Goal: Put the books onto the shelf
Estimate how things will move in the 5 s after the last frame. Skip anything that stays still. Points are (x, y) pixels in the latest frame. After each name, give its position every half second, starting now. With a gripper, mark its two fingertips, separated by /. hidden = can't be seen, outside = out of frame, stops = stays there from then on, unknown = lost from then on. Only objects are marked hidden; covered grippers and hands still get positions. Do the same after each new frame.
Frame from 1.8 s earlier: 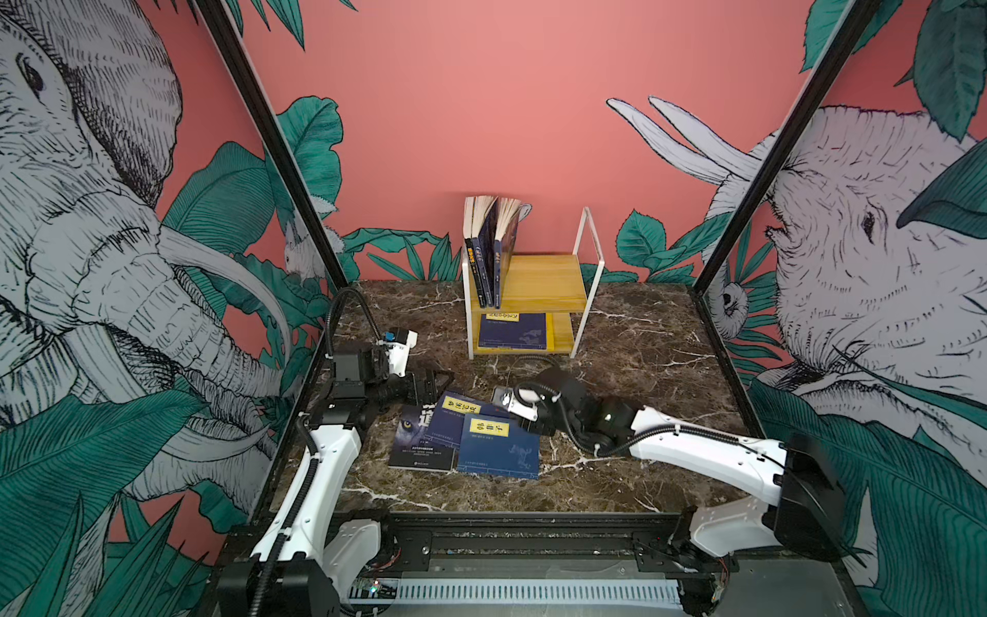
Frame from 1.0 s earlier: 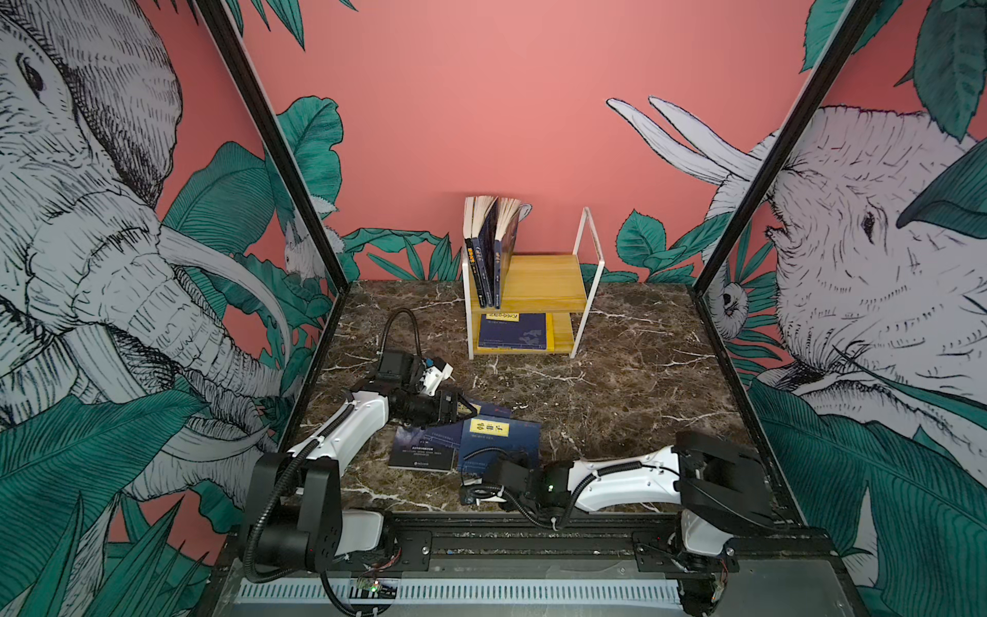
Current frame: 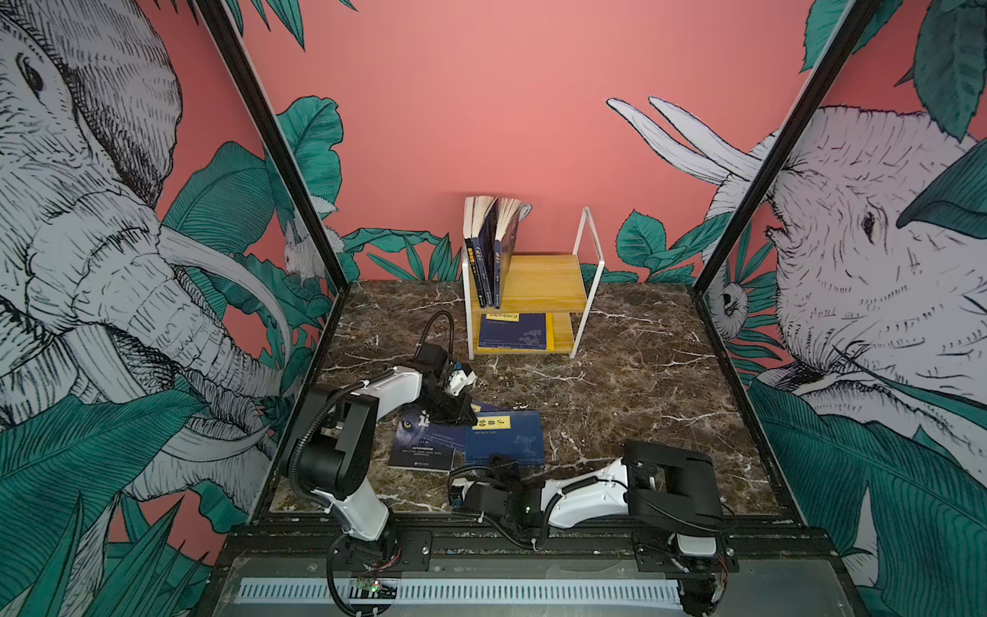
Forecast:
blue book with yellow label: (504, 438) (506, 430) (515, 406) (531, 367) (517, 339) (518, 332) stops
left gripper: (480, 416)/(472, 426) (481, 414)/(472, 422) (465, 392)/(456, 405) (447, 392)/(436, 410) stops
right gripper: (498, 457)/(503, 466) (499, 448)/(504, 458) (512, 422)/(515, 432) (526, 379)/(527, 390) (510, 353)/(514, 362) (514, 342)/(517, 350) (519, 334)/(521, 343) (518, 331)/(520, 341) (515, 330)/(517, 340) stops

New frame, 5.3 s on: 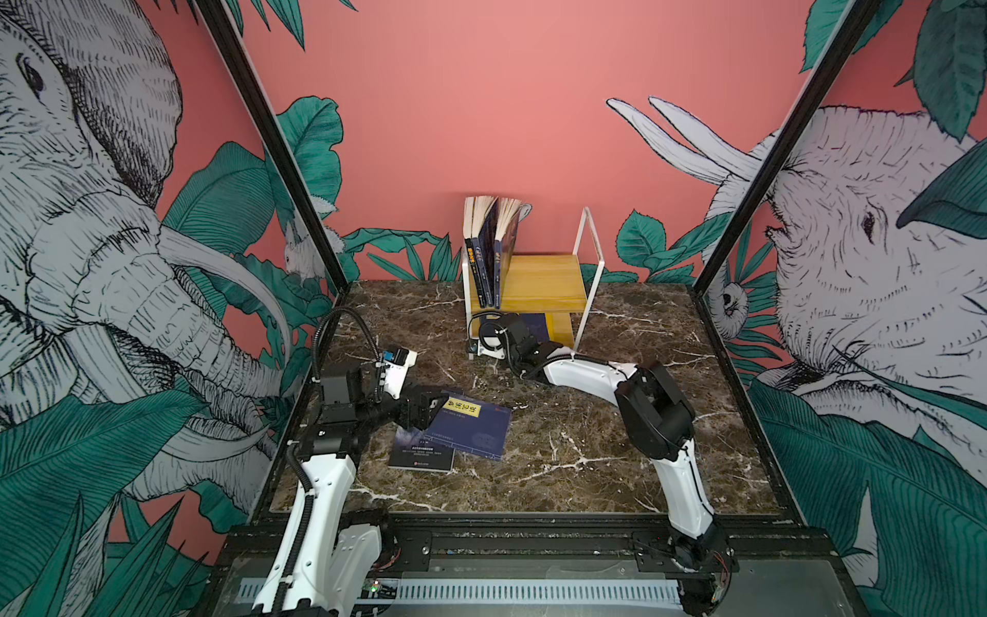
right gripper: (507, 327)/(510, 338) (508, 328)/(512, 340) (512, 329)/(517, 341) (514, 329)/(520, 342) (510, 329)/(517, 342) (510, 328)/(516, 340) (512, 328)/(518, 340) (517, 330)/(523, 342) (518, 330)/(524, 342) (519, 330)/(526, 342) (530, 339)/(536, 351)

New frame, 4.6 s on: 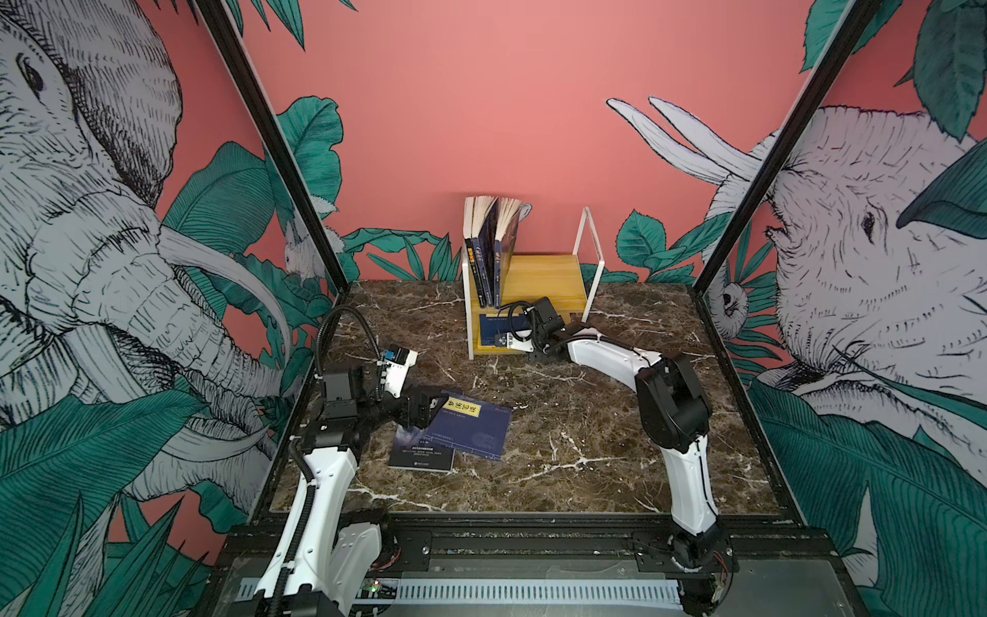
purple book with yellow label: (467, 426) (467, 426) (467, 426) (468, 426) (469, 426) (474, 424) (476, 424) (477, 424) (480, 427) stops
left gripper: (449, 395)/(435, 415) (448, 393)/(435, 413) (446, 388)/(435, 407) (447, 390)/(437, 405) (455, 400)/(444, 411) (460, 403)/(446, 414) (460, 403)/(447, 413) (460, 403)/(449, 412) (466, 403)/(455, 410) stops
right gripper: (520, 330)/(526, 342) (532, 342)/(538, 353) (545, 374)/(552, 385) (520, 422)/(529, 434) (493, 422)/(498, 436) (471, 420)/(476, 435) (471, 420)/(476, 436) (472, 421)/(477, 437) (498, 427)/(506, 443) stops

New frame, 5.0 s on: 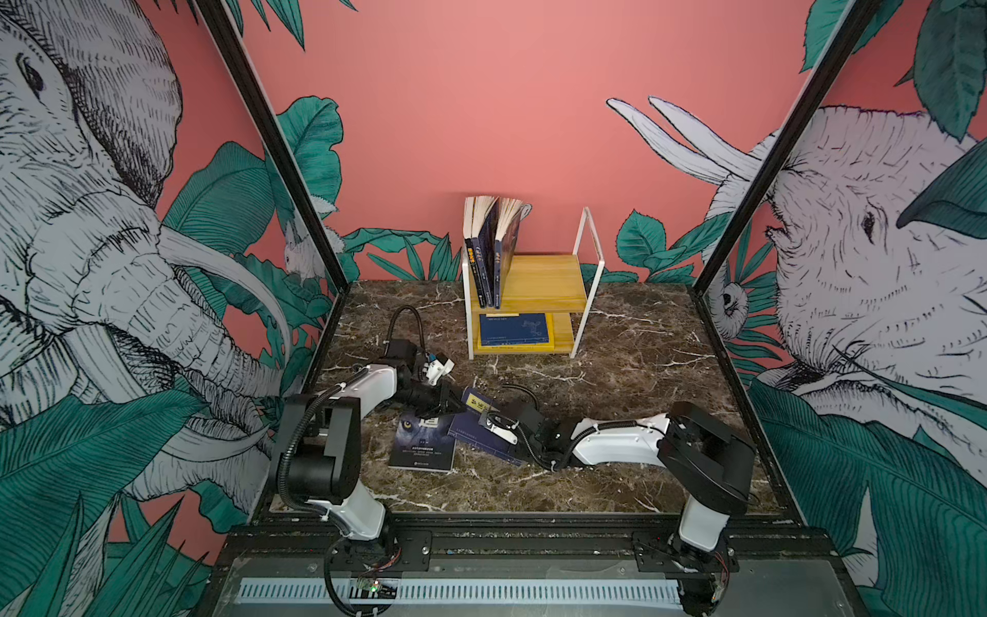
purple book with yellow label: (487, 427) (490, 418) (493, 408) (497, 398) (505, 383) (514, 367) (514, 352) (514, 336) (522, 337) (527, 345) (505, 365)
left gripper: (467, 406)/(456, 413) (468, 398)/(458, 407) (468, 391)/(459, 400) (469, 384)/(460, 393) (447, 383)/(440, 401) (426, 381)/(419, 409) (426, 381)/(420, 409) (427, 381)/(421, 410) (433, 384)/(424, 414) (446, 376)/(427, 407) (457, 364)/(434, 394)
right gripper: (498, 429)/(506, 444) (497, 426)/(503, 440) (495, 424)/(500, 436) (493, 421)/(497, 432) (504, 403)/(507, 413) (515, 384)/(517, 395) (515, 367)/(517, 377) (515, 349)/(517, 360) (525, 350)/(527, 360) (531, 358)/(530, 369) (511, 379)/(510, 390)

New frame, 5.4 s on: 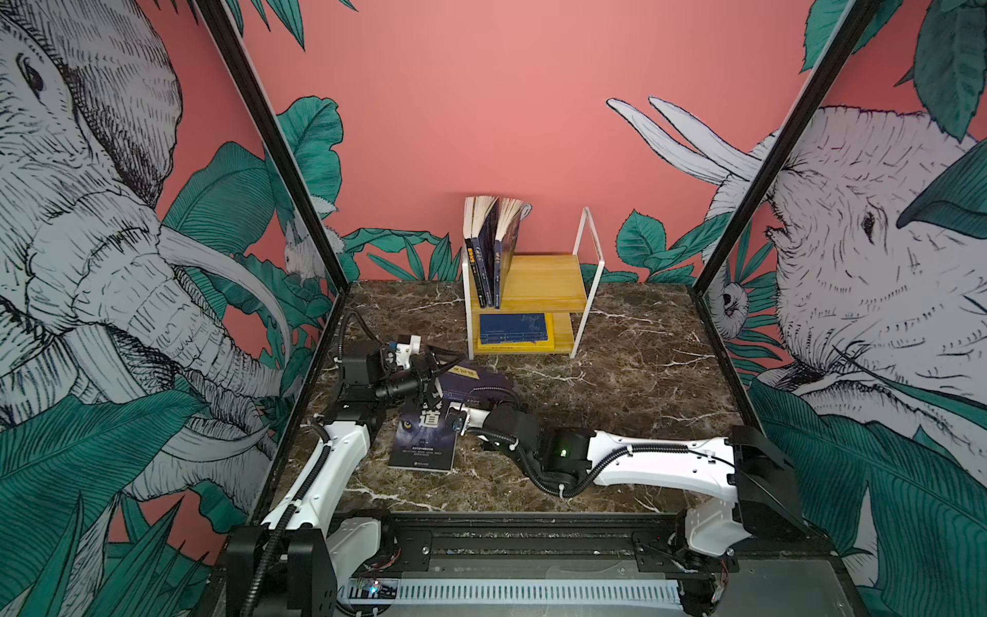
purple book with yellow label: (475, 387) (472, 379) (470, 379) (472, 378) (509, 361) (522, 341) (517, 334) (515, 342) (514, 339) (515, 330) (515, 326)
left gripper: (464, 355)/(443, 384) (461, 367)/(443, 379) (460, 366)/(443, 379) (460, 364)/(441, 378) (431, 364)/(421, 388) (416, 365)/(411, 394) stops
right gripper: (486, 401)/(484, 412) (484, 398)/(483, 409) (477, 389)/(478, 401) (477, 379)/(480, 393) (509, 364)/(511, 376) (523, 344)/(524, 355) (517, 339)/(518, 350) (514, 346)/(516, 357) (513, 339)/(515, 350) (510, 329)/(514, 340) (510, 329)/(514, 339)

